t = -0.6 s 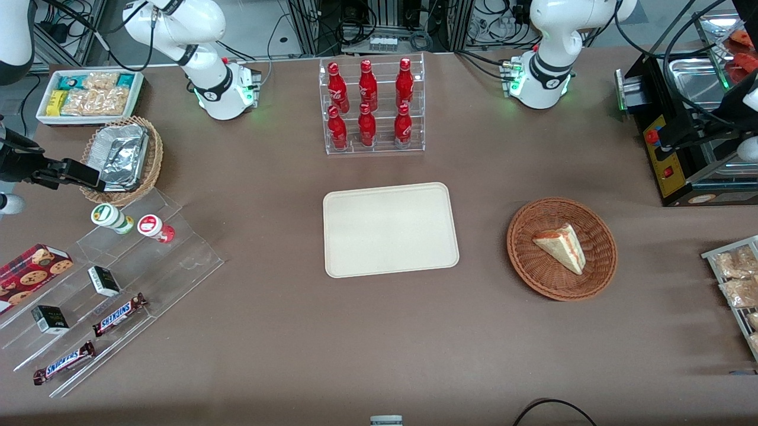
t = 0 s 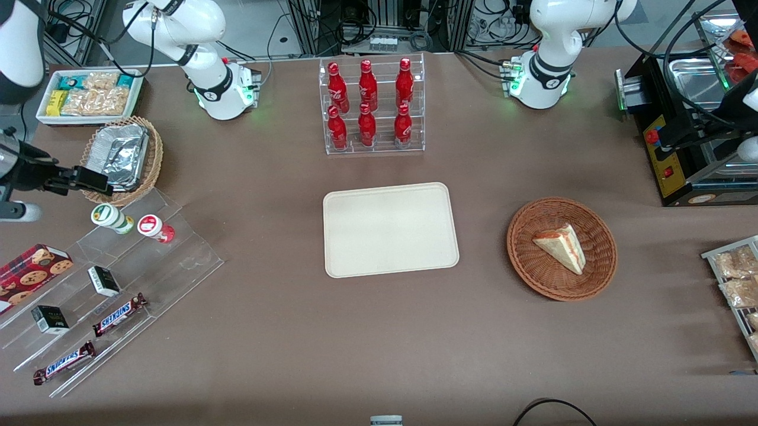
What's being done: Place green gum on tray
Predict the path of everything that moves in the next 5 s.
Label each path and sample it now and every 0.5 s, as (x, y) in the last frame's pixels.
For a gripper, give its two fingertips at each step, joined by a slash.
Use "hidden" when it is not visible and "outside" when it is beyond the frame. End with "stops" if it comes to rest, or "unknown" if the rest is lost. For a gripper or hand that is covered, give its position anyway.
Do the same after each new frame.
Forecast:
green-lidded white gum bottle: (112, 218) (112, 218) (112, 218) (112, 218) (112, 217) (111, 216) (110, 214) (113, 210) (127, 201) hidden hidden
gripper: (70, 193)/(111, 193) (64, 219)/(101, 207) (80, 225)/(115, 206) (87, 223)/(121, 205) (89, 222)/(123, 204) (92, 221)/(125, 203) (101, 219)/(121, 208) (88, 212)/(109, 199) (113, 203)/(135, 190) (209, 198)/(233, 189) (305, 201)/(328, 198)

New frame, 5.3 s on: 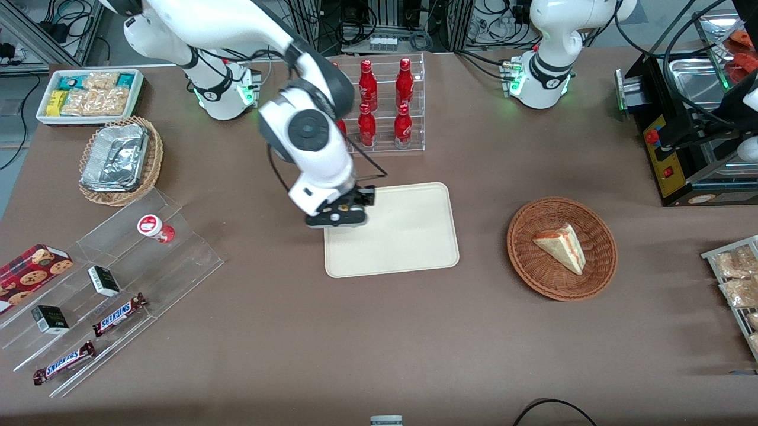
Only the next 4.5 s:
gripper: (341, 210)/(363, 208) (371, 214)/(391, 214) (380, 218)/(399, 218) (378, 220)/(404, 221) (342, 214)/(377, 219) (256, 203)/(296, 205) (172, 197)/(215, 195) (116, 183)/(160, 182) (74, 167)/(119, 167) (62, 168)/(105, 169)

